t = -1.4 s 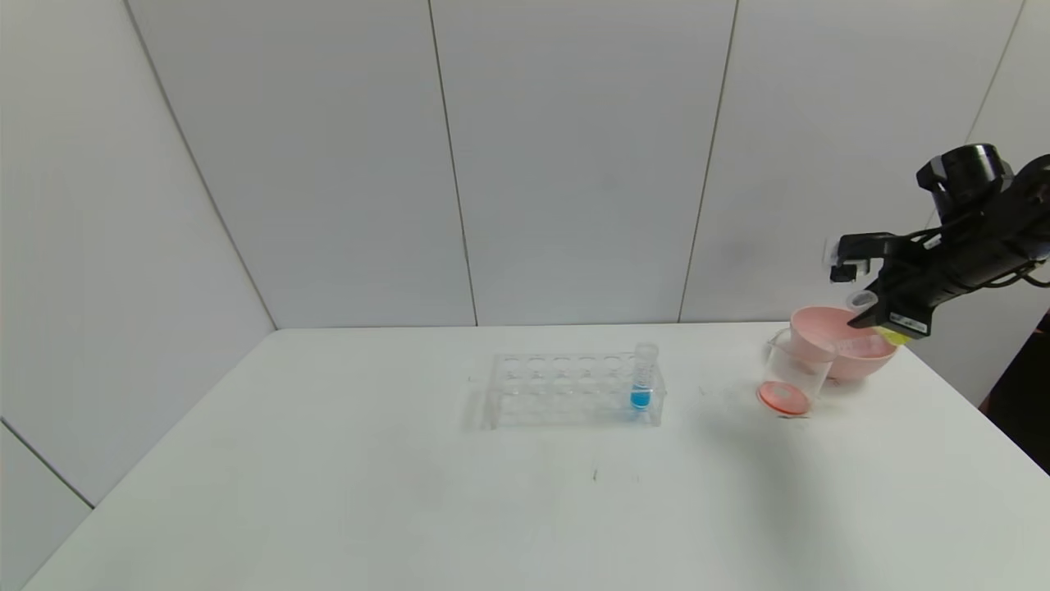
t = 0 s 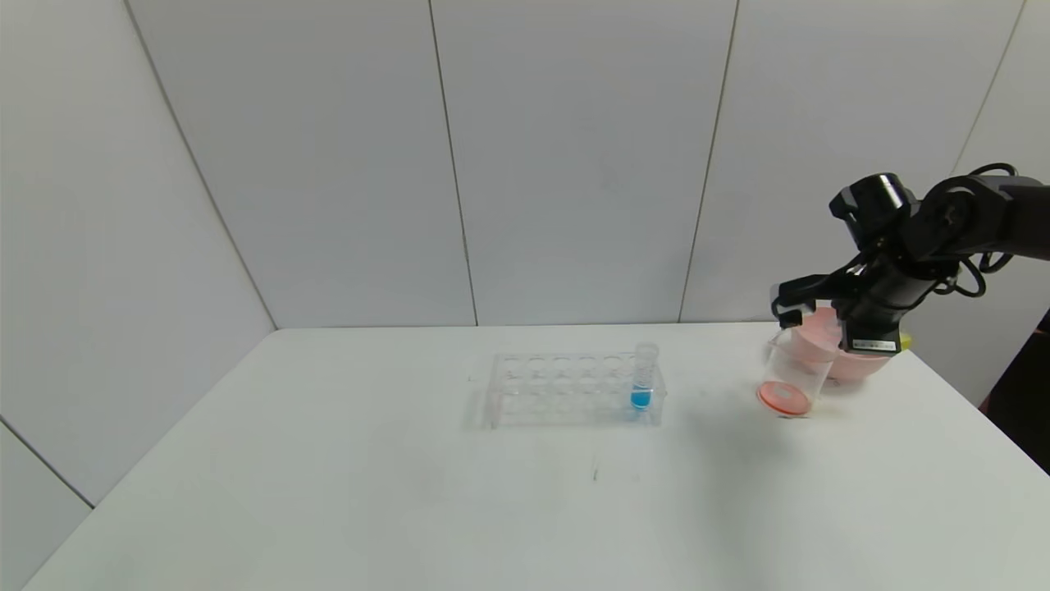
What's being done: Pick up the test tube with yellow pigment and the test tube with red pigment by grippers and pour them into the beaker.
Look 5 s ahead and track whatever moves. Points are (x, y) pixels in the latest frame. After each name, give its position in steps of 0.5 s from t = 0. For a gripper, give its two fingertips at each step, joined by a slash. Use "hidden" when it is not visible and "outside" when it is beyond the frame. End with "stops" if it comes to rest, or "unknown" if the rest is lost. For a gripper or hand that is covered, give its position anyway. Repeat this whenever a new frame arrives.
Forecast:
test tube with yellow pigment: (870, 333) (871, 328) (872, 322) (873, 317) (873, 314) (874, 312) (875, 310) (873, 309) (897, 316) (926, 300) (944, 255)
robot's right gripper: (845, 342)/(844, 325) (852, 338)/(850, 319) (849, 331)/(846, 312) (849, 328)/(845, 309) (853, 325)/(848, 306) (850, 325)/(844, 306) (850, 323)/(844, 305) (848, 322)/(842, 303) (857, 325)/(860, 307) (900, 294)/(913, 284) (927, 217)/(946, 217)

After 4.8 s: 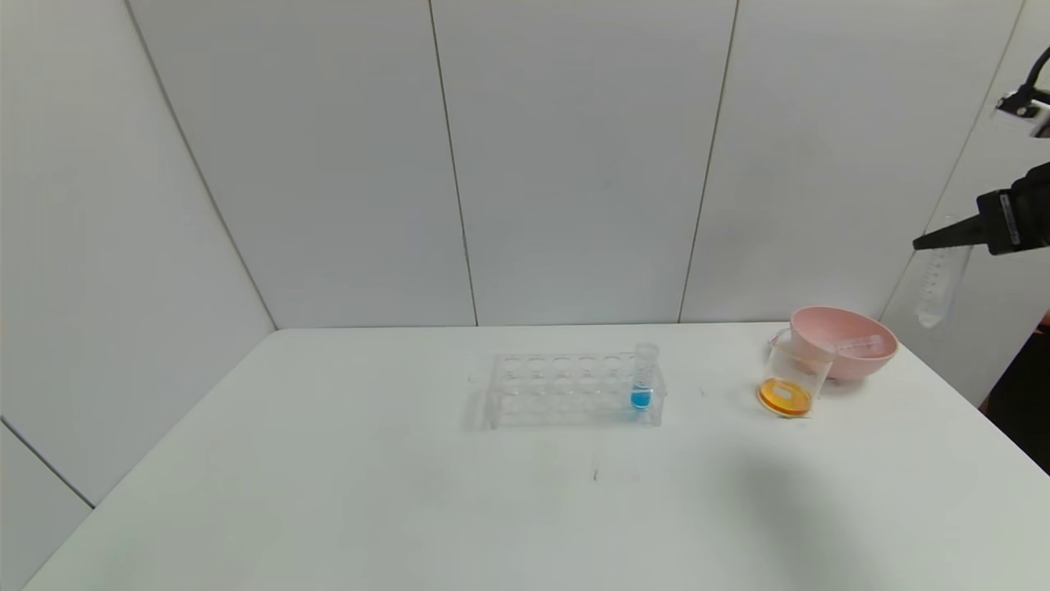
test tube with yellow pigment: (940, 281) (948, 221) (914, 236) (880, 281) (871, 299) (865, 308) (852, 330) (843, 345) stops
robot's right gripper: (917, 252)/(934, 249) (939, 187)/(959, 189) (908, 209)/(930, 211) (875, 258)/(894, 262) (867, 279)/(886, 283) (865, 281)/(884, 284) (852, 277)/(901, 286) (846, 261)/(907, 272) (860, 261)/(933, 273) (964, 279)/(1048, 285) outside

